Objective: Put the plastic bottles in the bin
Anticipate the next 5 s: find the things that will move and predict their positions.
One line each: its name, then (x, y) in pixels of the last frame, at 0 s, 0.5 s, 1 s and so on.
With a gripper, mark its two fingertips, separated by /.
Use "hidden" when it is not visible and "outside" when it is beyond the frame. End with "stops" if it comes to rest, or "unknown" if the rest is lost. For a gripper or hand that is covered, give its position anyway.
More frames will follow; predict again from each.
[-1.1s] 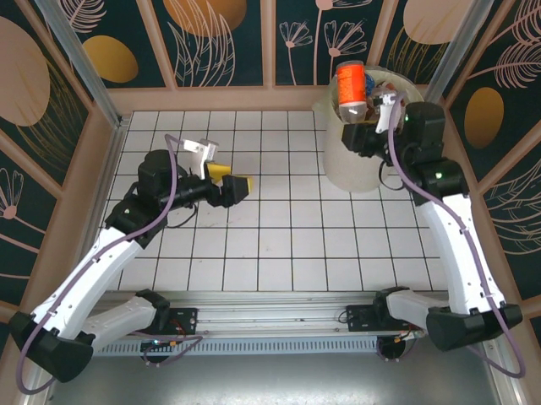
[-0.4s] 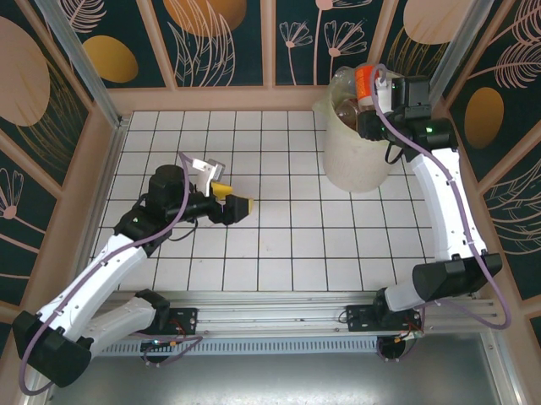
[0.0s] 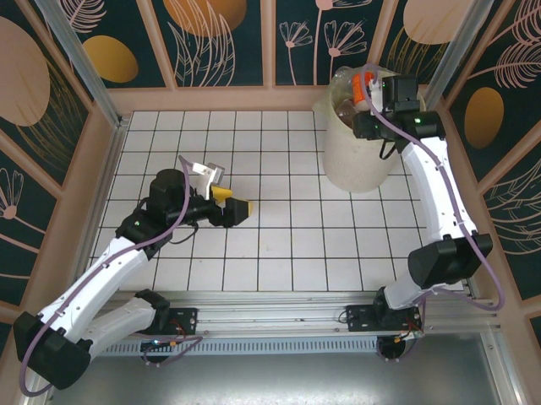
clear plastic bottle with orange label: (363, 96) (364, 98) (361, 105) (360, 108) (361, 105) (361, 106) (361, 109) (359, 114) stops
robot's left gripper: (233, 193)/(252, 204) (234, 195)/(253, 205) (232, 199)/(251, 209) (232, 201)/(250, 211) (231, 202)/(249, 212) (231, 202)/(249, 212) (232, 203)/(250, 212) (233, 203)/(251, 212) (232, 201)/(250, 211) (210, 175)/(236, 182) (171, 171)/(205, 171)
robot's right gripper: (360, 125)/(375, 123) (358, 107)/(385, 107) (366, 88)/(381, 89) (365, 89)/(380, 91) (380, 80)/(406, 85) (358, 70)/(389, 75) (353, 74)/(374, 75) (352, 84)/(371, 82) (353, 69)/(379, 68) (365, 91)/(401, 92) (372, 155)/(406, 157)

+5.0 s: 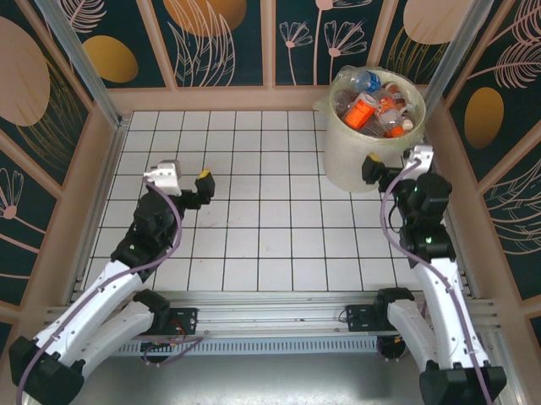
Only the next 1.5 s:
robot's left gripper: (172, 170)/(206, 170) (149, 208)/(182, 203) (138, 208)/(171, 200) (141, 196)/(173, 190)
robot's right gripper: (372, 154)/(406, 156) (371, 194)/(402, 199) (375, 194)/(406, 202) (371, 188)/(400, 194)

